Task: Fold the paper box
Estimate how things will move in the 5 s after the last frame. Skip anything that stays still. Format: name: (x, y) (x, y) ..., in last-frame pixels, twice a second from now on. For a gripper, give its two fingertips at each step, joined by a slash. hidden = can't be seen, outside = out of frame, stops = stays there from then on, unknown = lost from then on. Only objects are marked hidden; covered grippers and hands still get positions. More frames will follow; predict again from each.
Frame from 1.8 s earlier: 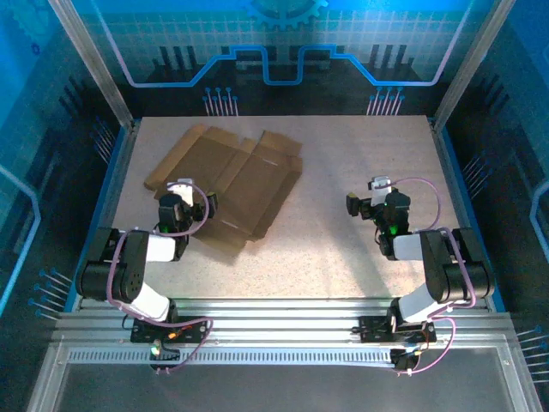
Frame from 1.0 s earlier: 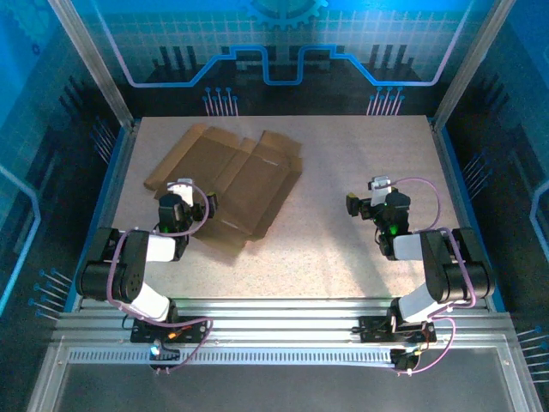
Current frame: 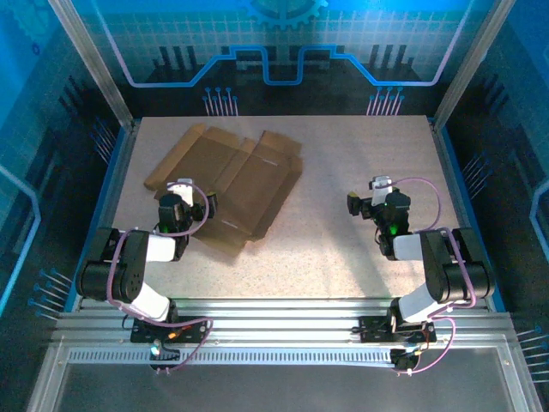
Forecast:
brown cardboard box: (227, 184) (227, 184) (227, 184) (227, 184) (227, 184) (249, 191) (276, 203) (287, 209) (287, 209) (286, 208) (277, 206)
robot's left gripper: (182, 193)/(210, 194) (179, 183)/(208, 183) (192, 199)/(219, 191) (193, 226)/(217, 212) (188, 232)/(210, 214) (197, 227)/(217, 211) (212, 231)/(235, 219) (226, 213)/(250, 204) (240, 217)/(267, 214) (245, 228)/(271, 223) (257, 244)/(282, 235)
robot's right gripper: (353, 193)/(382, 189) (352, 189)/(382, 183) (311, 204)/(339, 196) (254, 212)/(281, 209) (232, 227)/(259, 226) (264, 228)/(290, 229) (331, 206)/(359, 212) (302, 228)/(329, 229) (312, 246)/(339, 250) (320, 241)/(347, 247) (312, 196)/(338, 201)

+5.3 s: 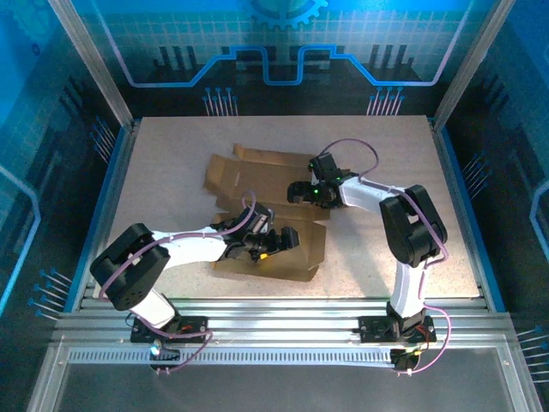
robot's left gripper: (272, 250)/(296, 242) (249, 229)/(272, 223) (219, 233)/(243, 225) (216, 239)/(241, 230) (225, 239)/(247, 225) (232, 230)/(257, 221) (220, 186)/(245, 178) (216, 210)/(241, 201) (225, 212)/(249, 203) (224, 209)/(249, 202) (239, 200)/(260, 194)
robot's right gripper: (293, 196)/(319, 198) (290, 213)/(317, 209) (281, 225)/(307, 223) (266, 247)/(293, 243) (283, 243)/(309, 240) (284, 235)/(310, 230) (277, 241)/(303, 237) (280, 249)/(305, 247) stops

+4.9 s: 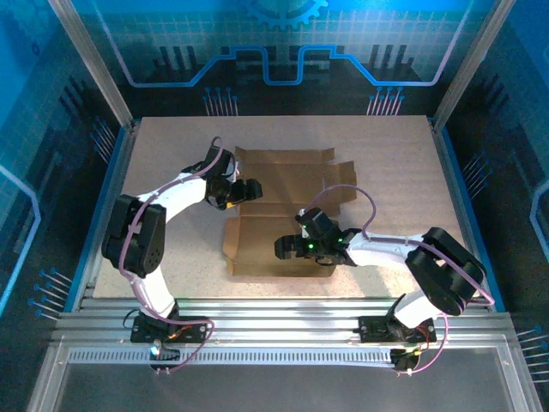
robot's left gripper: (238, 202)/(259, 196) (245, 202)/(266, 196) (249, 207)/(270, 201) (253, 211)/(273, 204) (249, 207)/(270, 199) (232, 171)/(255, 163) (232, 159)/(256, 152) (242, 155)/(264, 147) (251, 156)/(271, 148) (255, 158)/(275, 151) (223, 143)/(242, 138)

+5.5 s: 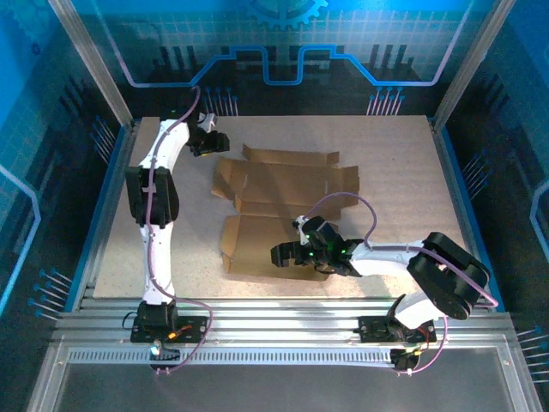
brown cardboard box: (282, 211) (283, 211) (283, 211) (285, 210) (296, 202) (303, 204) (303, 205) (302, 206) (304, 205) (307, 203) (308, 203)
robot's left gripper: (211, 153)/(226, 150) (212, 168)/(225, 166) (221, 170)/(226, 169) (227, 170)/(227, 170) (232, 163)/(233, 163) (239, 175)/(240, 175) (240, 178)/(240, 178) (249, 180)/(250, 180) stops
robot's right gripper: (274, 255)/(297, 251) (274, 255)/(297, 251) (274, 255)/(297, 251) (274, 255)/(297, 251) (275, 257)/(294, 253) (283, 264)/(305, 260) (279, 262)/(300, 259) (274, 261)/(295, 259) (262, 259)/(284, 256) (257, 254)/(279, 251) (257, 249)/(282, 244)

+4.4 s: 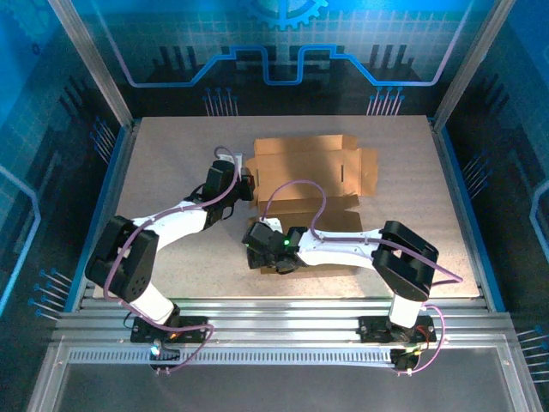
robot's left gripper: (251, 179)/(252, 179) (251, 181)/(251, 181) (250, 183)/(251, 183) (249, 181)/(252, 181) (251, 182)/(254, 182) (257, 184)/(260, 185) (251, 199)/(254, 200) (232, 176)/(242, 176) (227, 162)/(243, 160) (234, 164)/(247, 160) (246, 166)/(248, 165)
robot's right gripper: (256, 257)/(278, 254) (257, 246)/(281, 242) (258, 254)/(281, 247) (267, 231)/(290, 224) (295, 250)/(303, 248) (298, 256)/(299, 256) (292, 254)/(292, 254) (288, 253)/(288, 253) stops

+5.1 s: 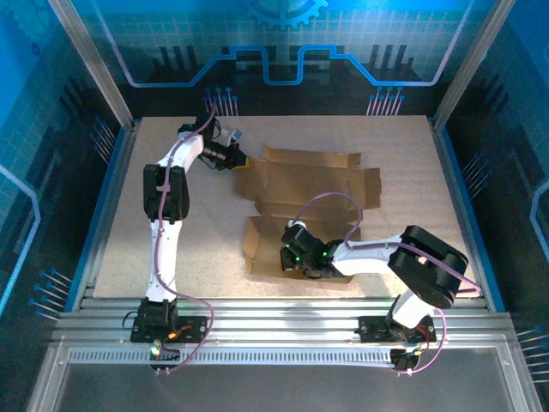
brown cardboard box: (305, 210) (305, 207) (304, 207) (300, 208) (296, 209) (293, 210) (293, 214) (294, 216) stops
robot's left gripper: (248, 166)/(248, 166) (251, 163)/(251, 163) (248, 171)/(249, 171) (244, 180)/(244, 180) (235, 187)/(236, 187) (237, 196)/(238, 196) (238, 204)/(238, 204) (238, 214)/(238, 214) (243, 218)/(243, 218) stops
robot's right gripper: (284, 255)/(286, 254) (284, 256)/(284, 256) (284, 257)/(284, 257) (283, 258)/(283, 258) (283, 258)/(284, 258) (282, 258)/(283, 258) (282, 258)/(283, 258) (283, 259)/(283, 259) (281, 231)/(285, 230) (256, 198)/(267, 192) (239, 171)/(252, 164)

